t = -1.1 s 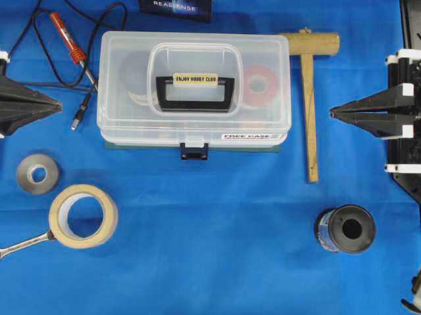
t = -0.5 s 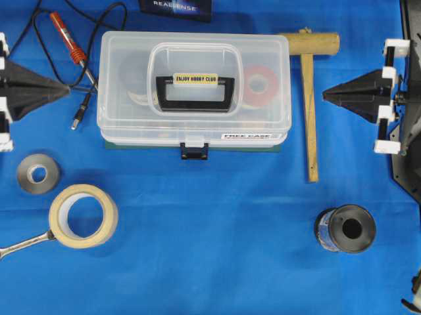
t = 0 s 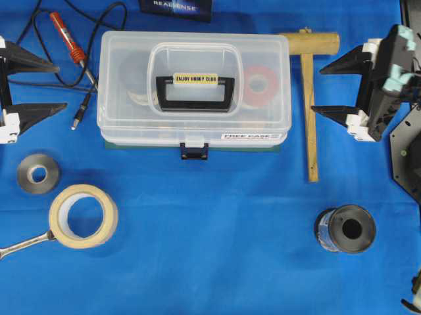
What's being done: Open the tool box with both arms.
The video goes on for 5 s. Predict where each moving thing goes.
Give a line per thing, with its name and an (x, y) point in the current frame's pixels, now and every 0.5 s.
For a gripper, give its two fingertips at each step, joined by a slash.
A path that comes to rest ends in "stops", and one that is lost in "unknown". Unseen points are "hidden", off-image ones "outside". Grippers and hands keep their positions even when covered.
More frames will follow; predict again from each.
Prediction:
translucent tool box lid: (194, 84) (194, 84) (194, 84) (194, 84) (194, 84) (194, 82) (195, 75) (195, 70) (194, 51) (197, 19) (197, 15)
robot's left gripper: (58, 65)/(68, 111) (57, 61)/(69, 106) (79, 65)/(92, 107) (91, 61)/(104, 103) (93, 61)/(106, 103) (92, 57)/(106, 100) (85, 42)/(100, 86) (83, 31)/(100, 75) (76, 2)/(98, 46) outside/(107, 22) outside
robot's right gripper: (312, 111)/(325, 68) (305, 106)/(319, 65) (298, 104)/(312, 63) (289, 100)/(303, 59) (285, 100)/(299, 59) (285, 98)/(299, 56) (289, 90)/(304, 45) (290, 83)/(306, 39) (292, 60)/(311, 15) (294, 29)/outside (291, 3)/outside

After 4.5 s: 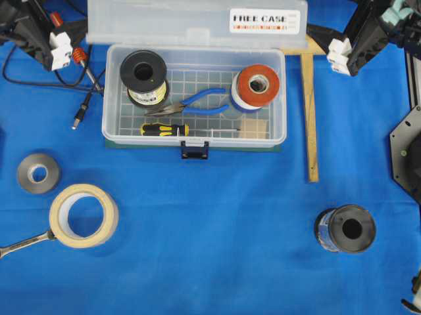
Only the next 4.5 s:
translucent tool box lid: (197, 18) (197, 15) (197, 11) stops
robot's left gripper: outside/(107, 22) outside outside outside outside (71, 21)/(90, 67) (83, 96)/(82, 147) (60, 100)/(56, 152) (44, 104)/(39, 154) (43, 104)/(39, 154)
robot's right gripper: (294, 29)/outside (291, 3)/outside outside outside (326, 2)/outside (291, 91)/(304, 45) (289, 162)/(287, 112) (316, 161)/(313, 110) (338, 148)/(340, 100) (338, 148)/(340, 100)

